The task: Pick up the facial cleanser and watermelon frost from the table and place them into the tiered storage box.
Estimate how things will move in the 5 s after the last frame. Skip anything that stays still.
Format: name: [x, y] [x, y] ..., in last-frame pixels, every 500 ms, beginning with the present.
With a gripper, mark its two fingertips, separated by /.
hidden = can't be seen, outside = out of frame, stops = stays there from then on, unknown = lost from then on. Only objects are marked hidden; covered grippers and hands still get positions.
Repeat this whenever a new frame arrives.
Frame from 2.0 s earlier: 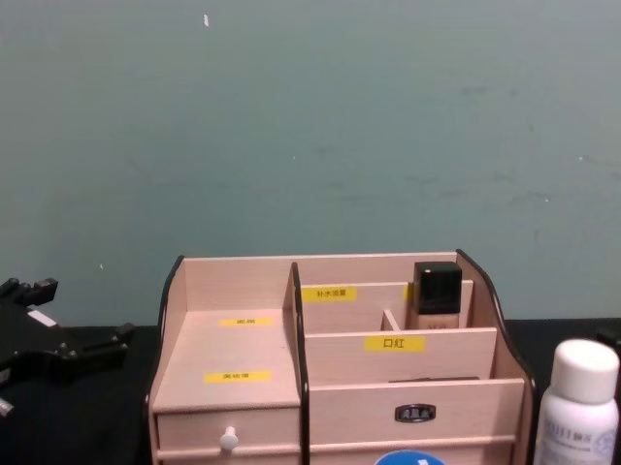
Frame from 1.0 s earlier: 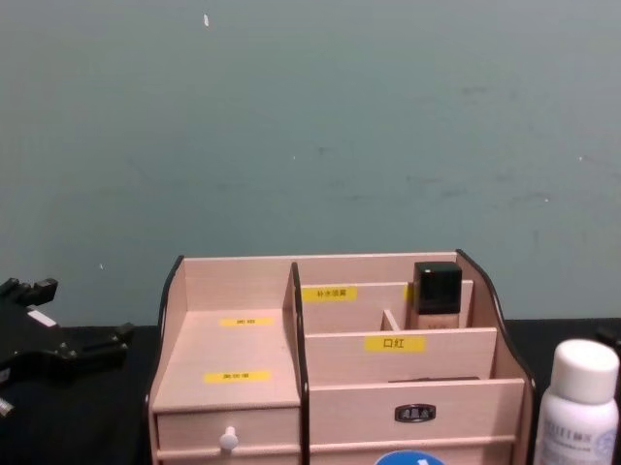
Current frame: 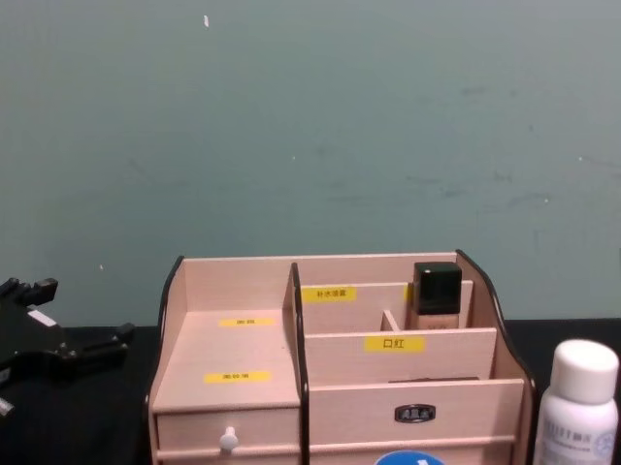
white spray bottle: [576, 438] [576, 438] [576, 438] [576, 438] [576, 438] [576, 438] [576, 438] [577, 437] [577, 436] [580, 429] [559, 389]
robot's right gripper: outside outside outside [614, 447]/outside [577, 453]/outside [545, 439]/[601, 380] [539, 444]/[595, 386] [544, 435]/[587, 391] [548, 430]/[583, 394] [551, 426]/[585, 390] [557, 377]/[591, 341]

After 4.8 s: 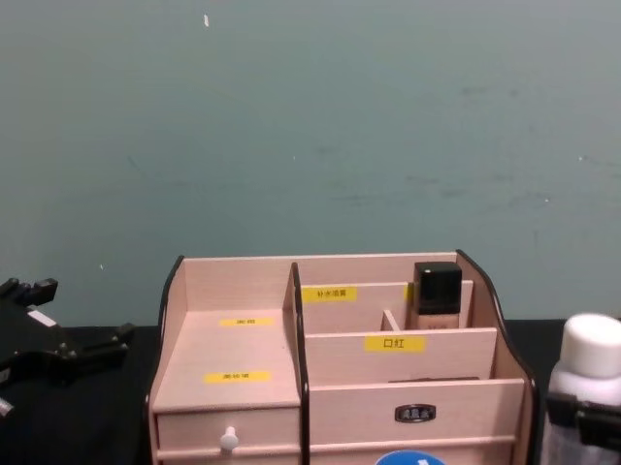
white spray bottle: [583, 418] [524, 347] [464, 277] [409, 220] [379, 215] [367, 222] [359, 240] [360, 267] [360, 289] [358, 296] [356, 298]
robot's right gripper: [556, 405]/[590, 369] [547, 317]/[582, 282] [460, 219]/[498, 189] [375, 195]/[414, 168] [350, 194]/[388, 169] [338, 201]/[375, 178] [332, 220]/[369, 197] [334, 248]/[369, 226] [334, 274]/[369, 251] [332, 273]/[371, 247] [326, 271]/[384, 233]

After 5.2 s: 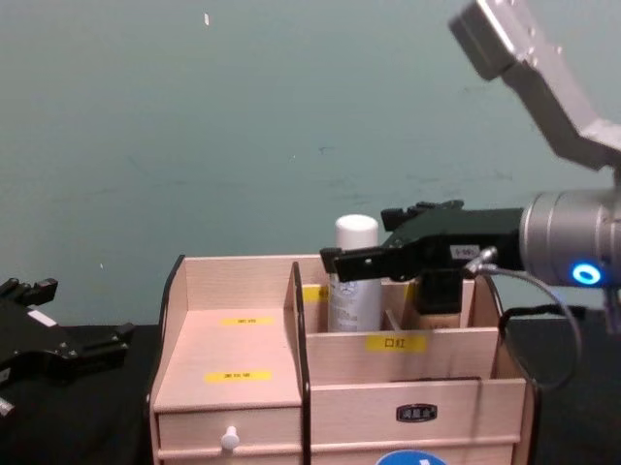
robot's right gripper: [331, 258]/[389, 218] [380, 274]/[441, 220] [442, 404]/[502, 330] outside/[512, 438] outside/[492, 445] outside/[469, 444] outside/[452, 444] outside/[442, 446] stops

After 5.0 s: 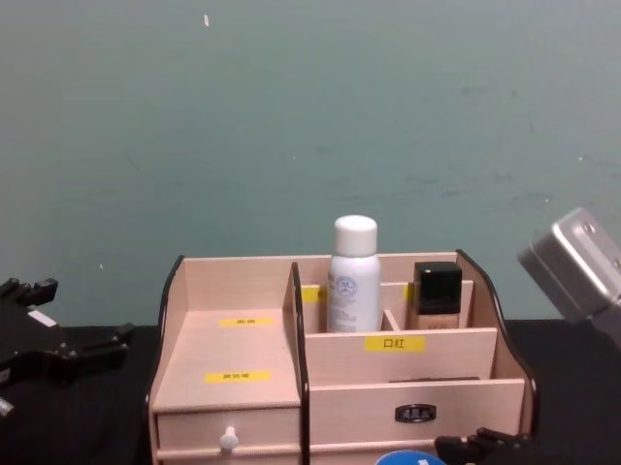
clear jar with blue lid: [408, 463] [408, 463] [406, 463] [402, 463] [373, 444] [289, 370] [253, 336] [251, 327] [249, 329] [251, 334] [250, 342]
robot's right gripper: outside/[442, 451] outside/[440, 453] outside/[433, 458] outside/[433, 456] [360, 440]/[406, 392] [263, 353]/[315, 308] [221, 321]/[273, 283] [228, 312]/[278, 279] [223, 320]/[273, 286] [222, 323]/[277, 285] [218, 313]/[288, 267]

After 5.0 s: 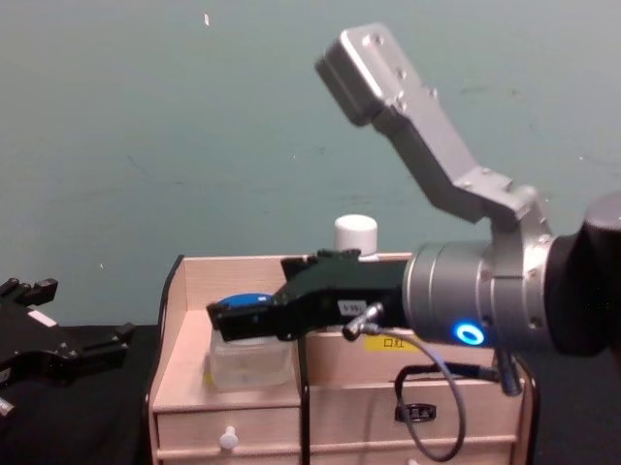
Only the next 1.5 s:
robot's right gripper: [218, 313]/[288, 267] [305, 210]/[380, 161] [499, 168]/[582, 125] [549, 234]/outside

